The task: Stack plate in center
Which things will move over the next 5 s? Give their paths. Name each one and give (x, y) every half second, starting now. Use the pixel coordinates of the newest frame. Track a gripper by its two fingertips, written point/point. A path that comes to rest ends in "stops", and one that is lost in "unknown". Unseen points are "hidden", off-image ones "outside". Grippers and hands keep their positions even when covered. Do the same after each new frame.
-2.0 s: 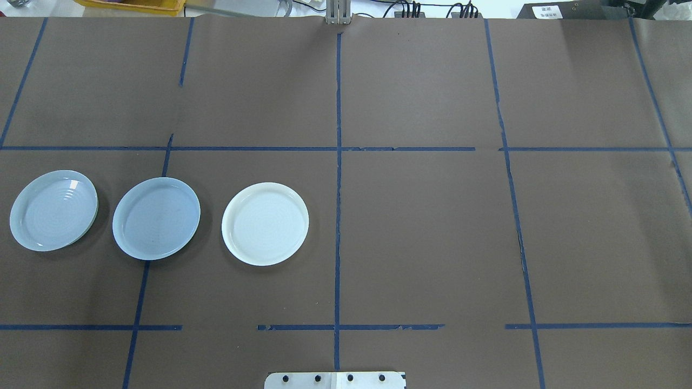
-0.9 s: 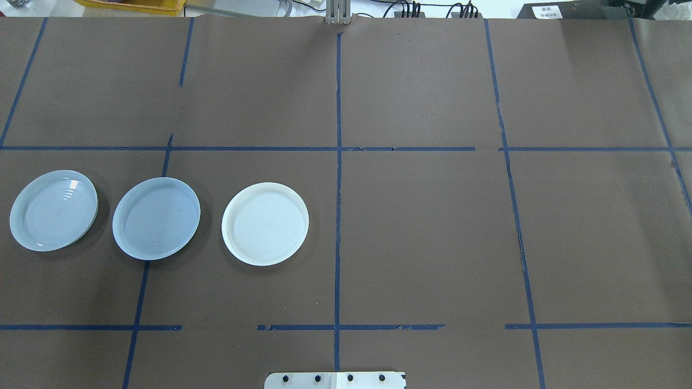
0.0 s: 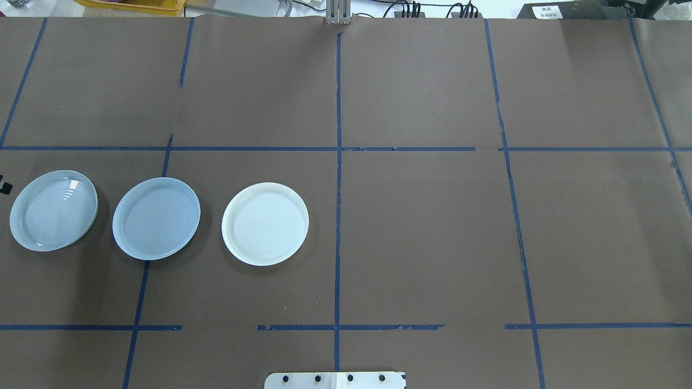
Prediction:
glossy light blue plate: (54, 211) (54, 211) (54, 211) (54, 212) (51, 206) (63, 196) (102, 196) (135, 214) (154, 218) stops
robot gripper: (11, 189)/(0, 194) (30, 202)/(0, 209) (29, 211)/(2, 218) (23, 213)/(9, 217) (16, 205)/(9, 208) (24, 197)/(18, 200) (61, 200)/(55, 204) (94, 219)/(89, 223) (111, 221)/(106, 226) (142, 208)/(107, 221) (181, 216)/(144, 231)

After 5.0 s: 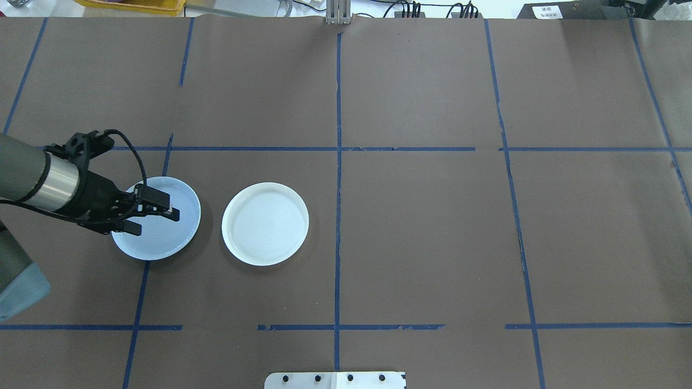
white plate: (265, 224) (265, 224) (266, 225) (277, 232) (246, 214) (174, 210) (153, 211) (156, 217) stops
robot gripper: (178, 215)/(141, 230) (244, 232)/(210, 248) (247, 241)/(227, 251) (240, 246)/(234, 252) (204, 226)/(200, 230) (132, 213)/(127, 218) (112, 214)/(107, 218) (111, 214)/(101, 219) (82, 190)/(50, 197) (52, 184)/(17, 188) outside

